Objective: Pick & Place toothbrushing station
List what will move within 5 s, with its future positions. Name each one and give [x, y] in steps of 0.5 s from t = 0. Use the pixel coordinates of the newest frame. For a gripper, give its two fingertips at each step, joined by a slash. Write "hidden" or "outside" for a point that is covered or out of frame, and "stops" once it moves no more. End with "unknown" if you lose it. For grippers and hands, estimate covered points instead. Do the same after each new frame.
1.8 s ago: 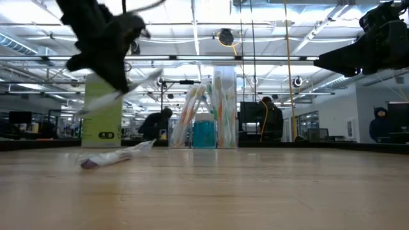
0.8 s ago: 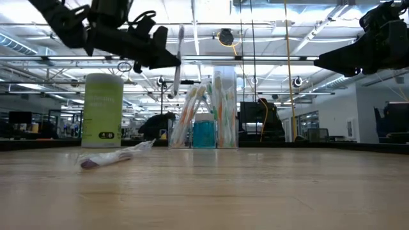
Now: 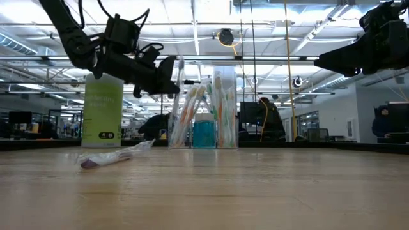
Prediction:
wrapped gray-purple toothbrush: [177, 91] [178, 108] [179, 113] stops
wrapped purple toothbrush: [116, 155] [116, 155] [116, 155] [116, 155] [116, 155] [116, 155] [116, 155] [114, 155] [112, 155] [106, 154] [110, 150]
robot's left gripper: [180, 90]/[180, 90] [180, 108]/[180, 108] [179, 118]/[179, 117] [179, 120]/[180, 120] [178, 104]/[185, 100] [169, 88]/[175, 78] [141, 107]/[154, 95] [124, 133]/[140, 129] [102, 164]/[119, 165] [90, 163]/[99, 166] [107, 163]/[108, 163]

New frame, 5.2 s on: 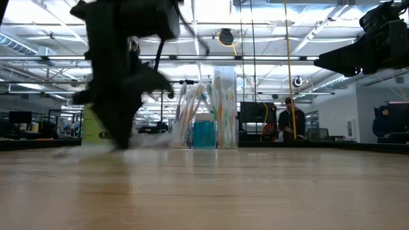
wrapped purple toothbrush: [115, 147] [176, 70] [199, 48] [189, 56] [180, 71] [178, 83] [179, 88] [181, 92] [186, 103] [184, 113] [184, 113]
robot's left gripper: [121, 147]/[122, 147] [189, 60]/[189, 59] [217, 22]/[217, 22] [191, 61]/[191, 61] [181, 72]/[181, 72] [181, 82]/[181, 82] [181, 86]/[181, 86] [184, 91]/[184, 91] [189, 104]/[189, 104] [186, 117]/[186, 117] [184, 120]/[185, 120]

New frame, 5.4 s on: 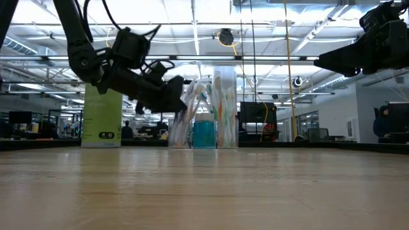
robot's left gripper: [182, 110]/[187, 108] [170, 65]/[176, 60] [129, 34]/[130, 26] [107, 70]/[110, 66] [105, 59]/[103, 51] [104, 68]/[100, 61] [104, 62]/[99, 56] stops

